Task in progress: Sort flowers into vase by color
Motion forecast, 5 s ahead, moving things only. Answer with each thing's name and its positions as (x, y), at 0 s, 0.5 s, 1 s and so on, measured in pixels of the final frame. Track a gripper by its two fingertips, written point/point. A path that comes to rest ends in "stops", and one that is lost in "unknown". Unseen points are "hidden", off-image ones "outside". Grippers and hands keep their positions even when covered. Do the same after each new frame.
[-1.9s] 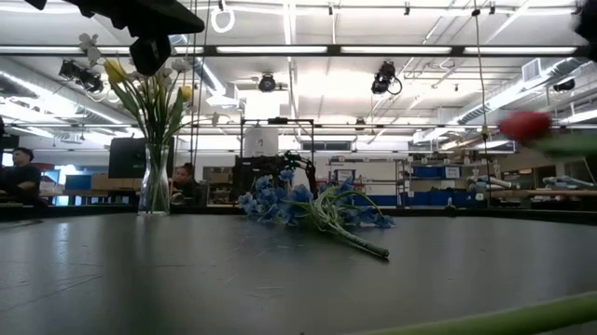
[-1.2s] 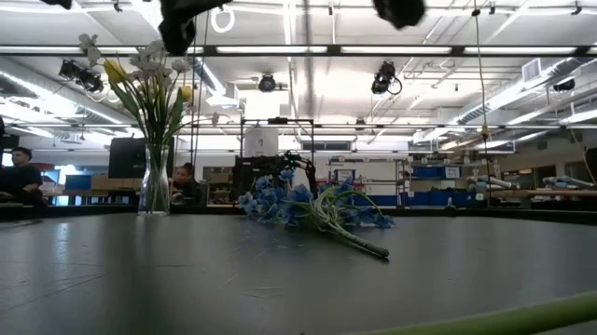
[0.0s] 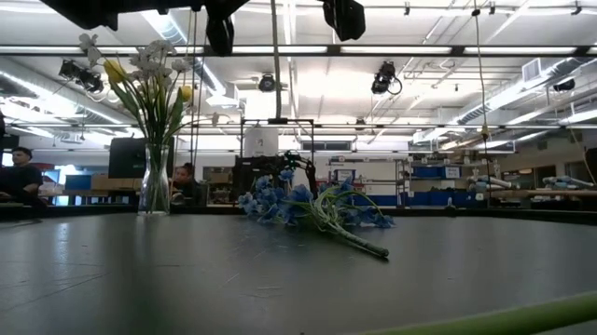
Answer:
red tulip with green stem: (275, 28) (268, 31) (240, 36) (230, 37) (232, 37) (233, 37) (217, 20) hidden hidden hidden hidden
left gripper: (254, 0)/(252, 0) (247, 0)/(247, 0) (233, 2)/(233, 0) (227, 1)/(227, 0) (234, 5)/(235, 1) (236, 6)/(237, 1) outside outside outside outside outside
right gripper: outside (294, 33)/(286, 13) (346, 17)/(343, 3) (450, 13)/(448, 0) outside outside outside outside outside outside outside

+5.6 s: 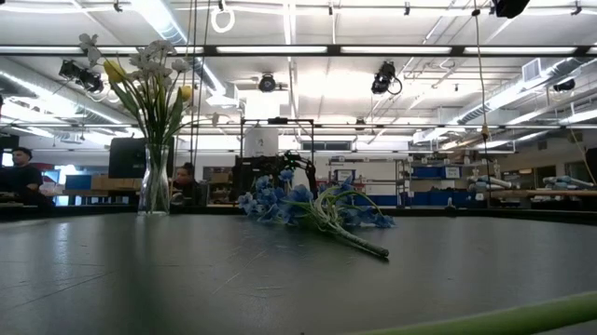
left gripper: outside outside outside outside outside outside outside outside outside (247, 4)/(245, 2) (259, 22)/(258, 9)

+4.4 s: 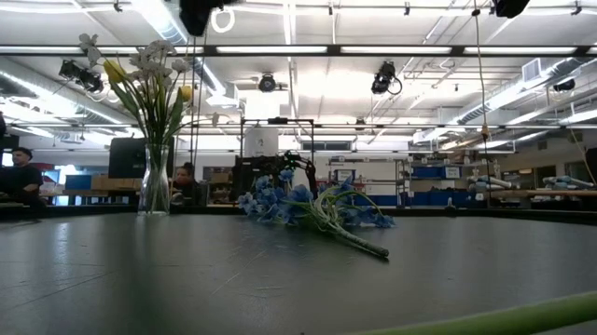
blue flower bunch: (278, 201) (278, 201) (278, 201) (278, 201) (278, 201) (278, 201) (282, 201) (290, 186) (288, 135) (276, 57) (269, 16)
left gripper: (244, 0)/(243, 0) (257, 19)/(256, 8) (269, 37)/(269, 16) (260, 59)/(261, 41) (251, 82)/(254, 66) (243, 100)/(248, 86) (242, 102)/(247, 88) (241, 103)/(246, 89) (244, 94)/(250, 79) (254, 72)/(258, 55) (266, 47)/(268, 24)
right gripper: outside outside (439, 20)/(427, 5) (399, 84)/(396, 74) (359, 147)/(365, 144) (326, 202)/(340, 203) (328, 212)/(337, 214) (327, 195)/(331, 196) (313, 142)/(316, 142) (287, 77)/(288, 75) (272, 39)/(272, 35)

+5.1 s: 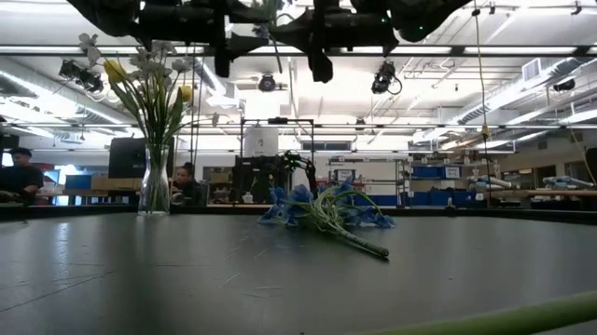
blue flower bunch: (268, 13) (265, 10) (261, 9) (257, 9) (255, 8) (254, 7) (244, 3) hidden hidden hidden hidden
left gripper: (269, 41)/(271, 18) (266, 29)/(267, 14) (263, 21)/(265, 11) (261, 15)/(263, 7) (259, 11)/(261, 6) (258, 8)/(260, 3) (245, 3)/(247, 0) outside outside outside outside

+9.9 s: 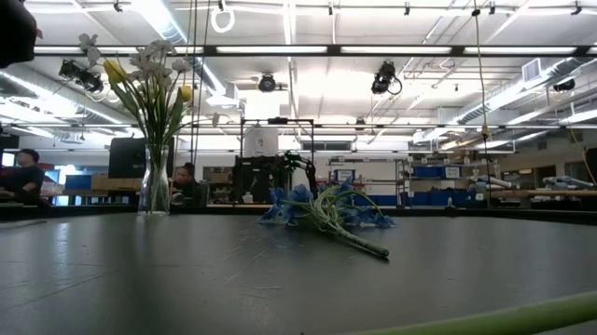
left gripper: outside outside outside outside outside outside outside outside outside (51, 63)/(42, 45) (119, 67)/(114, 48)

